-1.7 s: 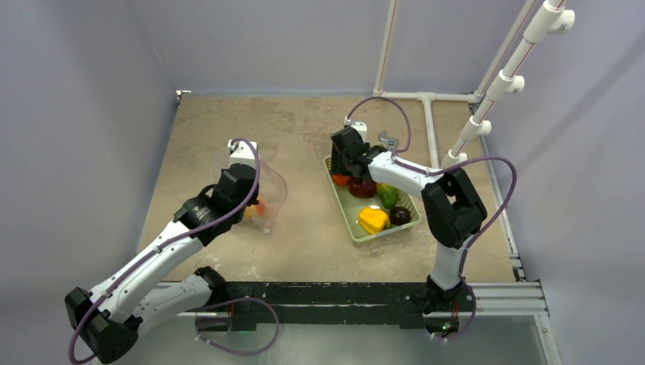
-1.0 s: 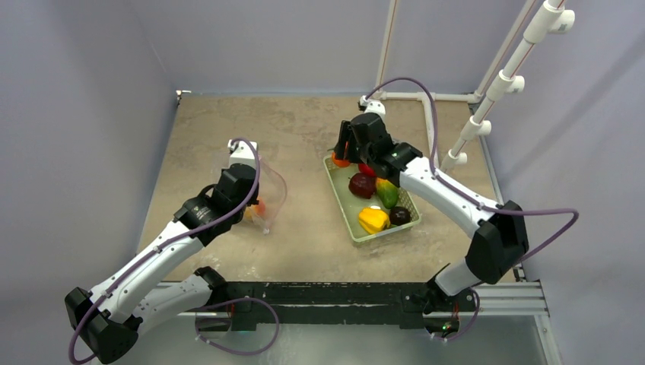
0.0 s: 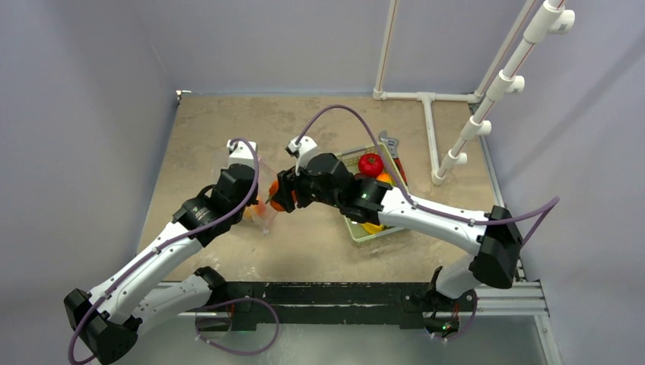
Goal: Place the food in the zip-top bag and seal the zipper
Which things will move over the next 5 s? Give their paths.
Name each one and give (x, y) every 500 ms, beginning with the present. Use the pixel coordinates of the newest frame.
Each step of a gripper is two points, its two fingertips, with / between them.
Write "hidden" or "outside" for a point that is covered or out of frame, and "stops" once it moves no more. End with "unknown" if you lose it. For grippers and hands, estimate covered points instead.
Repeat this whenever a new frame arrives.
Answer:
clear zip-top bag: (252, 196) (252, 196) (253, 195) (254, 195) (254, 195) (255, 196) (255, 196) (255, 196) (257, 195) (267, 201) (277, 208)
small orange pumpkin: (280, 196) (271, 189) (269, 195) (269, 198) (268, 199) (267, 200) (267, 201) (267, 200) (270, 198) (277, 200) (285, 203)
yellow-orange peach: (255, 210) (255, 209) (250, 210) (248, 210) (248, 211) (247, 212) (247, 212) (247, 212) (249, 212) (261, 219) (273, 225)
robot's left gripper: (248, 182)/(248, 182) (248, 182)/(248, 182) (248, 182)/(248, 182) (248, 182)/(248, 182) (248, 182)/(248, 182) (248, 183)/(248, 183) (249, 183)/(249, 183) (249, 183)/(249, 183) (249, 184)/(249, 184) (248, 184)/(248, 184) (267, 192)/(267, 192)
robot's right gripper: (274, 197)/(290, 186) (264, 193)/(281, 183) (257, 185)/(279, 175) (256, 180)/(283, 171) (271, 174)/(298, 168) (278, 187)/(304, 183) (278, 191)/(301, 188) (281, 186)/(298, 186) (287, 188)/(287, 188) (291, 181)/(291, 181) (296, 184)/(296, 184)

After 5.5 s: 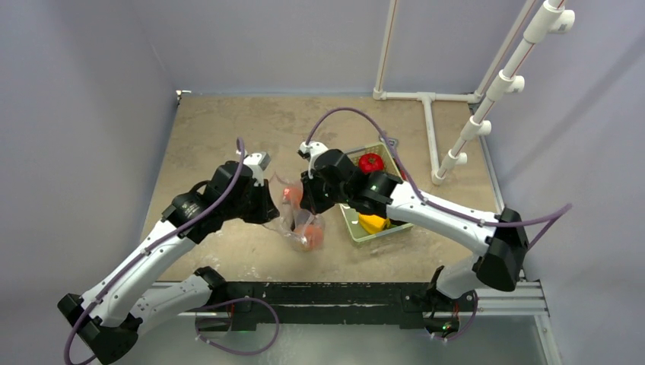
clear zip-top bag: (296, 211) (285, 192) (272, 201) (263, 190) (253, 190) (261, 197) (265, 201) stops
small orange pumpkin: (292, 196) (276, 185) (261, 183) (251, 180) hidden hidden hidden hidden hidden hidden hidden
yellow-orange peach: (311, 236) (293, 218) (273, 217) (267, 208) (252, 204) (255, 213) (257, 216) stops
dark purple eggplant: (296, 223) (285, 209) (253, 219) (251, 212) (233, 209) (235, 214) hidden hidden hidden hidden hidden
robot's left gripper: (279, 212)/(279, 212) (269, 183)/(269, 183) (265, 196)/(265, 196) (247, 172)/(247, 172) (245, 168)/(245, 168) (263, 185)/(263, 185) stops
robot's right gripper: (301, 203)/(301, 203) (299, 176)/(299, 176) (301, 190)/(301, 190) (291, 176)/(291, 176) (278, 179)/(278, 179) (300, 195)/(300, 195) (299, 183)/(315, 182) (329, 155)/(358, 159) (344, 166)/(372, 168) (344, 174)/(371, 175) (346, 181)/(371, 182)

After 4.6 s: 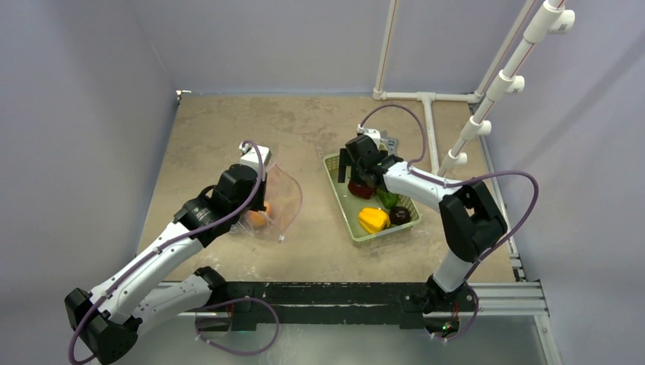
dark red apple: (363, 186) (360, 187) (352, 177) (337, 164) (300, 176) (283, 187) (282, 194) (274, 211) stops
robot's right gripper: (344, 176)/(371, 177) (347, 181)/(370, 182) (347, 172)/(368, 173) (321, 155)/(342, 153) (288, 172)/(306, 164) (268, 195)/(285, 186) (270, 191)/(291, 184) (271, 183)/(296, 177) (293, 165)/(321, 162) (334, 145)/(364, 149) (352, 155)/(382, 158)

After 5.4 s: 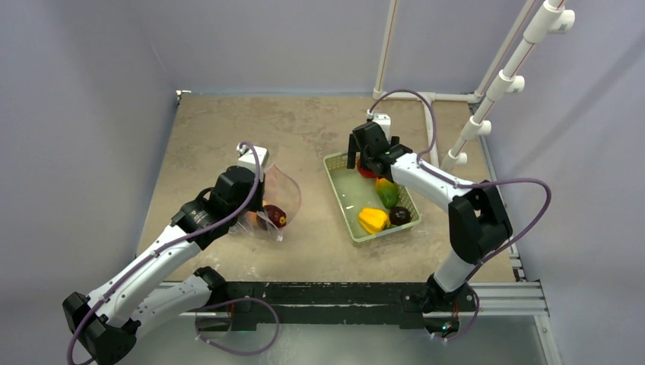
red tomato: (370, 165) (370, 165) (369, 166) (369, 151) (338, 149) (305, 174) (295, 186) (286, 197) (278, 203) (275, 201) (272, 200)
robot's right gripper: (356, 160)/(384, 162) (359, 162)/(386, 164) (360, 163)/(380, 164) (358, 145)/(380, 147) (329, 149)/(350, 145) (297, 179)/(316, 167) (273, 200)/(291, 185) (270, 192)/(295, 180) (267, 186)/(294, 175) (279, 176)/(307, 169) (284, 193)/(309, 188)

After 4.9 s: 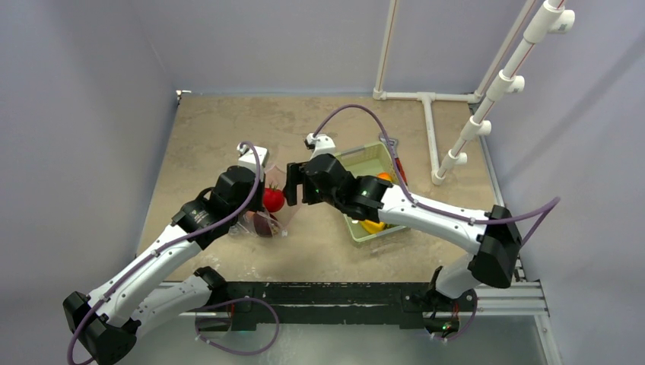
clear zip-top bag: (265, 203) (265, 202) (267, 197) (276, 196) (277, 195) (269, 191) (260, 190) (262, 196) (264, 202) stops
small orange pumpkin: hidden hidden (260, 180) (282, 193) (288, 197) (273, 186) (256, 182) (259, 193) (262, 203) stops
dark red apple: (264, 223) (264, 223) (267, 218) (275, 215) (276, 212) (271, 208) (264, 210) (264, 217) (263, 224) stops
red tomato: (272, 200) (273, 199) (274, 193) (276, 190) (271, 190) (262, 188) (249, 193) hidden hidden hidden hidden
yellow-orange peach: hidden hidden (272, 202) (288, 204) (292, 202) (281, 197) (270, 197) hidden hidden hidden hidden
dark purple eggplant: hidden hidden (254, 212) (269, 218) (273, 219) (261, 215) (246, 214) (243, 219) (240, 223) stops
robot's left gripper: (263, 189)/(263, 189) (264, 189)/(264, 189) (261, 189)/(261, 189) (248, 177)/(248, 177) (262, 194)/(262, 194) (251, 171)/(251, 171) (243, 166)/(243, 166) (256, 182)/(256, 182) stops
robot's right gripper: (284, 191)/(310, 186) (293, 191)/(302, 190) (295, 182)/(295, 182) (290, 141)/(290, 141) (302, 175)/(302, 175) (298, 150)/(298, 150) (288, 162)/(288, 162) (293, 181)/(293, 181) (299, 174)/(315, 172) (321, 187)/(339, 188) (331, 203)/(347, 203)

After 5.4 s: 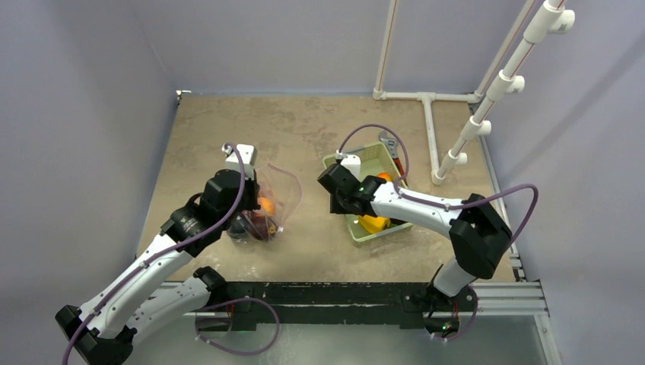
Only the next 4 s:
green-orange mango: (386, 189) hidden hidden (363, 179) (363, 179) (361, 179) (359, 179) (356, 179) (354, 174)
light green basket: (371, 194) (362, 188) (350, 177) stops
yellow bell pepper: (374, 220) (355, 213) (344, 201) stops
dark round plum: (400, 215) (382, 216) (371, 203) stops
robot's right gripper: (335, 205)/(342, 205) (327, 193)/(327, 193) (310, 178)/(314, 177) (308, 161)/(326, 162) (333, 154)/(357, 157) (344, 162)/(369, 165) (344, 167)/(371, 170) (343, 173)/(369, 175) (348, 173)/(363, 174)

